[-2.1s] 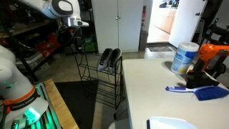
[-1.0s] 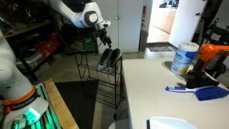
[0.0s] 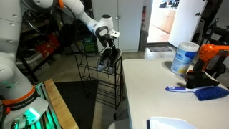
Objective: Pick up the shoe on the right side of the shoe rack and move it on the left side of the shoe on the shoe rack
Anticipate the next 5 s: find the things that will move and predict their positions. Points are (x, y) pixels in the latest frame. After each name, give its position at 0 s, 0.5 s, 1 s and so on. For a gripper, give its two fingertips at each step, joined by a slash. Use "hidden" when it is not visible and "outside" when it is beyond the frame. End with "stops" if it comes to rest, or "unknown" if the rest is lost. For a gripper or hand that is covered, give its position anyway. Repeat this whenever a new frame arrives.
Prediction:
grey sneaker: (114, 60) (114, 60) (114, 60) (114, 60) (114, 60) (113, 59) (114, 57) (114, 55) (113, 52) (99, 53) (93, 54)
gripper: (114, 52)/(111, 47) (115, 53)/(112, 48) (115, 53)/(114, 51) (114, 52)/(113, 51) (114, 52)/(113, 51) (114, 51)/(114, 50) (116, 49)/(116, 48) (114, 46)/(114, 46) (113, 43)/(112, 42) (101, 44)/(100, 43) (96, 44)/(95, 44)

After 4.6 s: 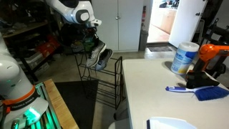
grey sneaker: (96, 53) (93, 54) (89, 54) (89, 52) (91, 54) (94, 55) stops
gripper: (97, 44)/(97, 44) (95, 44)/(95, 44) (89, 44)/(88, 44) (87, 43)/(86, 43) (90, 45)/(89, 44) (93, 46)/(92, 46) (93, 47)/(92, 47) (91, 47)/(91, 47) (92, 48)/(91, 48) (94, 49)/(91, 47) (96, 49)/(90, 45)

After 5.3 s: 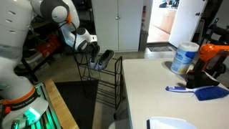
grey sneaker: (106, 60) (106, 61) (108, 67) stops
gripper: (96, 49)/(90, 45) (96, 48)/(90, 44) (97, 49)/(92, 45) (97, 48)/(91, 44) (99, 50)/(95, 45) (106, 52)/(103, 47) (111, 59)/(110, 53) (112, 61)/(112, 55) (112, 63)/(112, 57) stops

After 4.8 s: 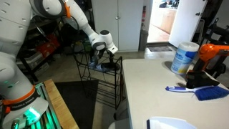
gripper: (113, 63)/(114, 56) (113, 62)/(113, 56) (112, 64)/(113, 58) (112, 64)/(112, 58) (112, 65)/(113, 60) stops

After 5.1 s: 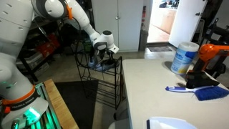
grey sneaker: (108, 64) (108, 63) (106, 62) (107, 60) (108, 59) (107, 59) (105, 59) (104, 58) stops
gripper: (112, 61)/(112, 60) (111, 58)/(111, 58) (109, 57)/(108, 56) (107, 54)/(107, 54) (107, 53)/(106, 53) (106, 54)/(105, 53) (104, 53)/(103, 53) (102, 52)/(101, 52) (102, 52)/(101, 52) (103, 52)/(100, 52) (104, 52)/(97, 51)

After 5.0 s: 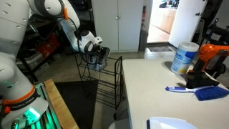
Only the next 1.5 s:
gripper: (104, 52)/(97, 51) (104, 52)/(97, 52) (102, 51)/(95, 51) (99, 50)/(92, 49)

